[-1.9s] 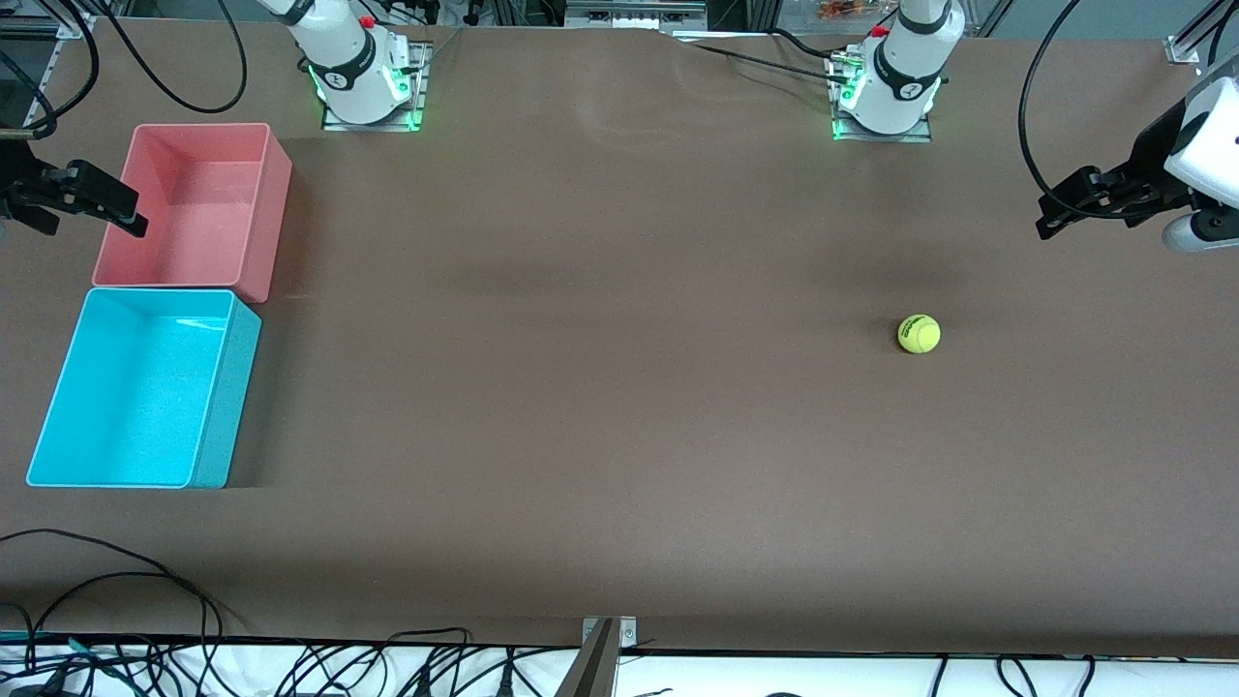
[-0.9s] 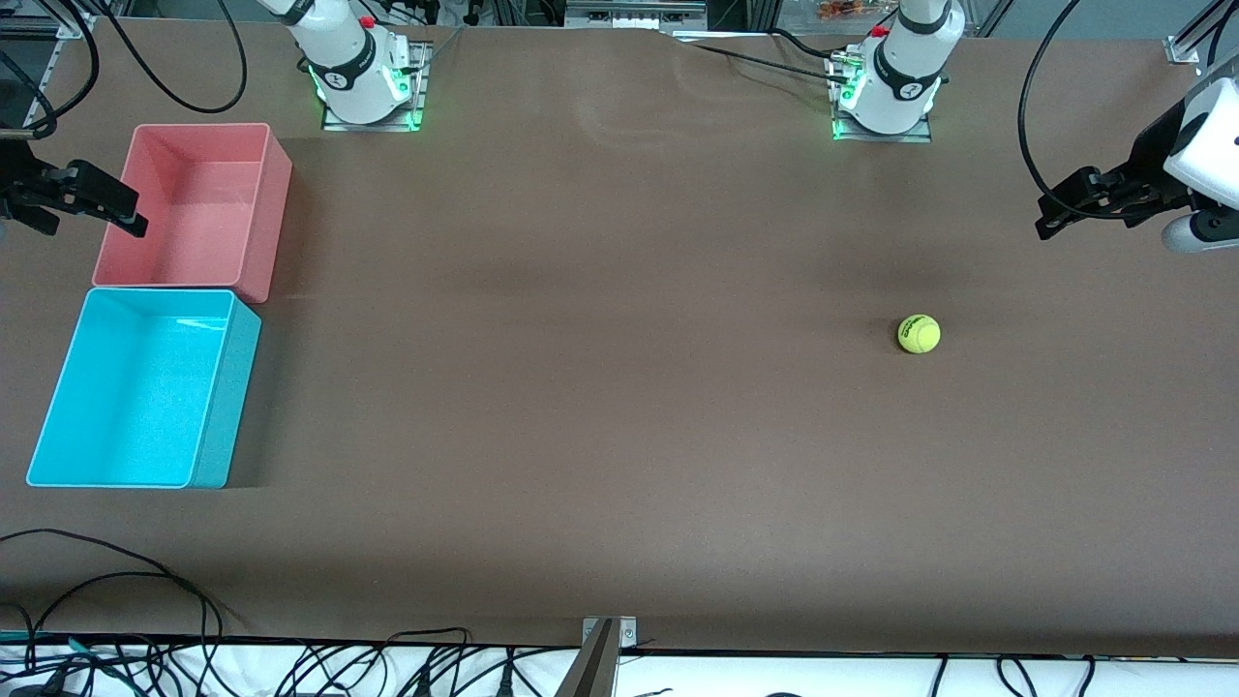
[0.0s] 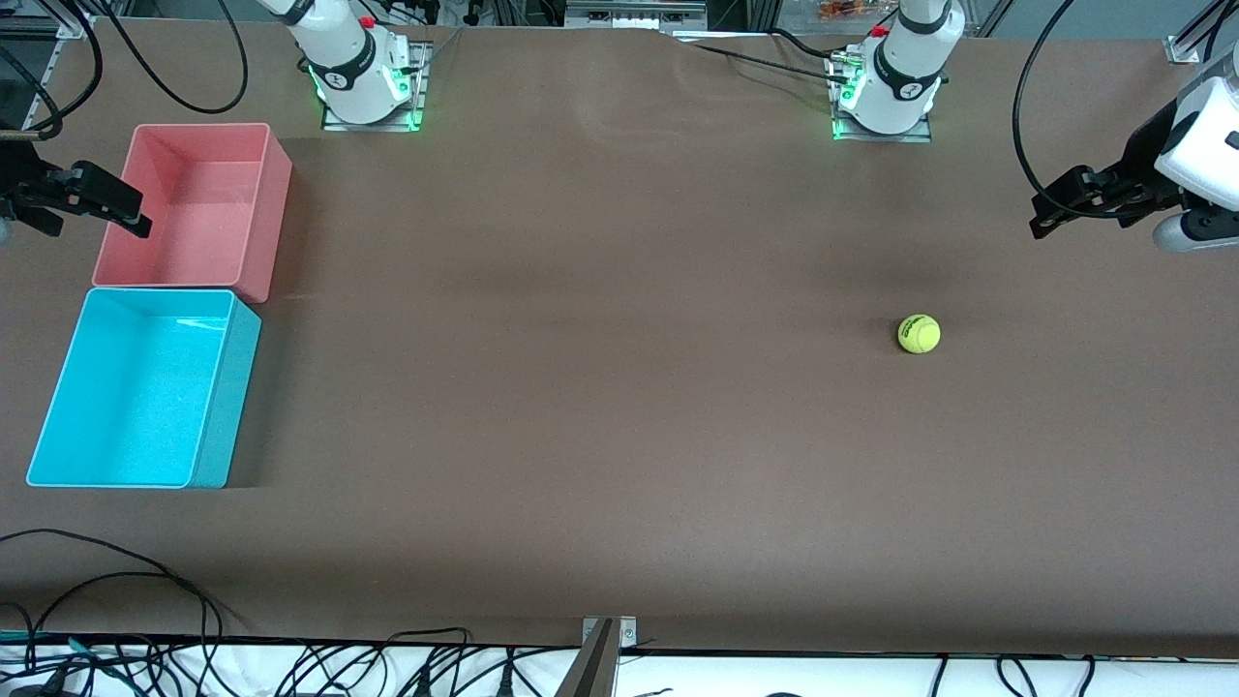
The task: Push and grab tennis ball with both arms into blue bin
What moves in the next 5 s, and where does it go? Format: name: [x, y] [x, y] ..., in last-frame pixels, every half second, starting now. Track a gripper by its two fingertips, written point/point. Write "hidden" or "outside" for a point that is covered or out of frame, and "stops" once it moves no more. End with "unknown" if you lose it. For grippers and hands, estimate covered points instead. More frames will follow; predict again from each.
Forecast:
robot's left gripper: [1038, 228]/[1115, 219] [1041, 227]/[1120, 220] [1040, 228]/[1119, 221] [1039, 227]/[1118, 221] [1038, 227]/[1117, 221] [1038, 227]/[1117, 221] [1034, 231]/[1112, 225] [1025, 252]/[1101, 245] [1017, 271]/[1087, 263] [1000, 277]/[1066, 268] [976, 292]/[1037, 284]

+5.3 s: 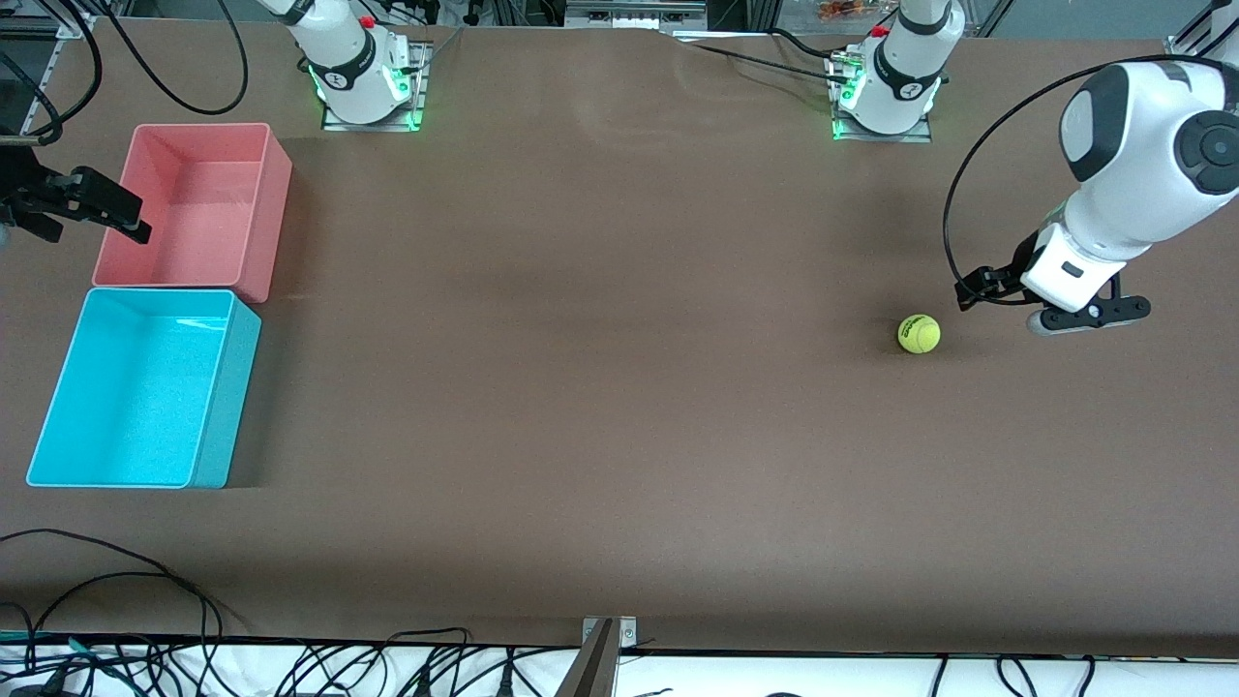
robot's left gripper: [962, 302]/[1021, 294] [945, 309]/[1000, 303] [932, 317]/[983, 310] [941, 316]/[954, 314] [947, 312]/[948, 312] [955, 310]/[956, 310] [965, 313]/[966, 314] [965, 327]/[966, 327] [965, 332]/[966, 333] [960, 336]/[960, 337] [955, 337]/[955, 338]
robot's right gripper: [62, 234]/[143, 236] [61, 234]/[142, 236] [57, 234]/[138, 236] [62, 237]/[142, 239] [76, 243]/[155, 244] [81, 245]/[159, 246] [111, 265]/[186, 264] [137, 279]/[209, 277] [141, 281]/[212, 275] [161, 291]/[232, 277] [167, 303]/[237, 284]

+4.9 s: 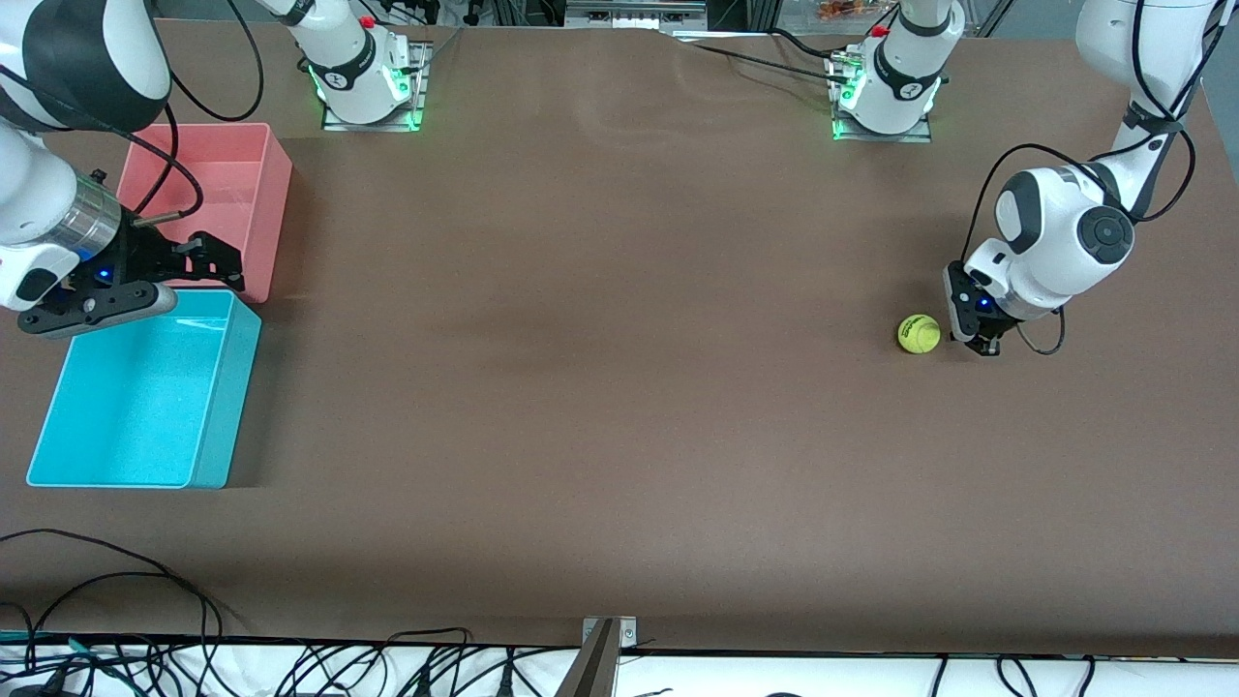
yellow tennis ball: [920, 333] [905, 334] [824, 328] [689, 312] [588, 296] [493, 277] [429, 264] [379, 255] [345, 253] [328, 252] [319, 259]
robot's left gripper: [955, 337]/[955, 337] [945, 338]/[945, 338] [847, 343]/[847, 343] [863, 351]/[863, 351] [904, 351]/[905, 353] [939, 338]/[956, 361] [957, 325]/[994, 367] [973, 321]/[1015, 365] [998, 307]/[1046, 349] [1002, 279]/[1059, 315] [1023, 259]/[1085, 288]
robot's right gripper: [167, 302]/[237, 284] [170, 303]/[240, 284] [170, 302]/[239, 281] [194, 313]/[257, 285] [234, 303]/[289, 273] [275, 287]/[321, 253] [329, 289]/[371, 255] [346, 272]/[384, 239] [329, 269]/[362, 236] [315, 265]/[343, 236] [313, 275]/[336, 251]

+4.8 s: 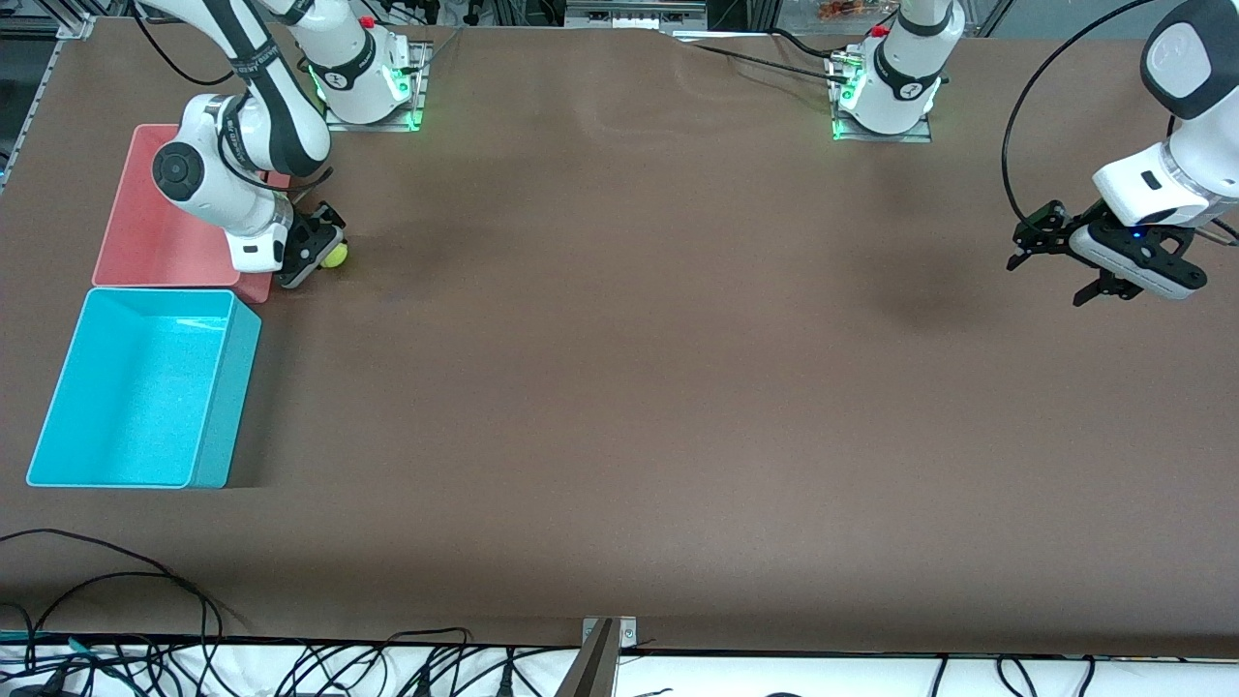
yellow tennis ball: [329, 252] [298, 273] [219, 307] [164, 342] [168, 348] [175, 354] [190, 356] stops
robot's left gripper: [1013, 266]/[1073, 299] [1037, 236]/[1104, 263] [1044, 188]/[1122, 203] [1045, 193]/[1125, 198] [1031, 201]/[1111, 204] stops
robot's right gripper: [317, 265]/[340, 242] [285, 288]/[311, 261] [202, 314]/[231, 283] [150, 360]/[176, 326] [156, 366]/[176, 333] [168, 370]/[186, 338] [184, 370]/[203, 338] [144, 373]/[179, 325] [121, 350]/[172, 300] [123, 305]/[188, 266] [98, 273]/[173, 250]

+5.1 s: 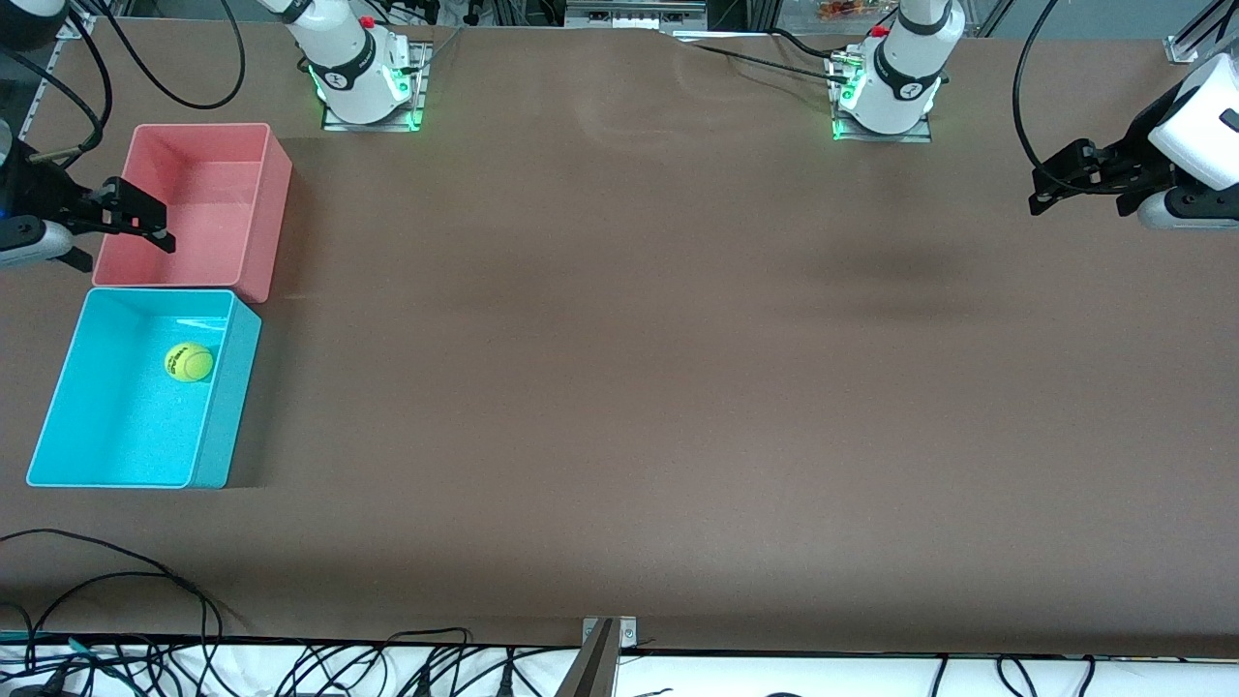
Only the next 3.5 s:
robot's right gripper: [93, 264]/[169, 246] [81, 253]/[159, 243] [82, 246]/[159, 243] [98, 235]/[173, 235] stops

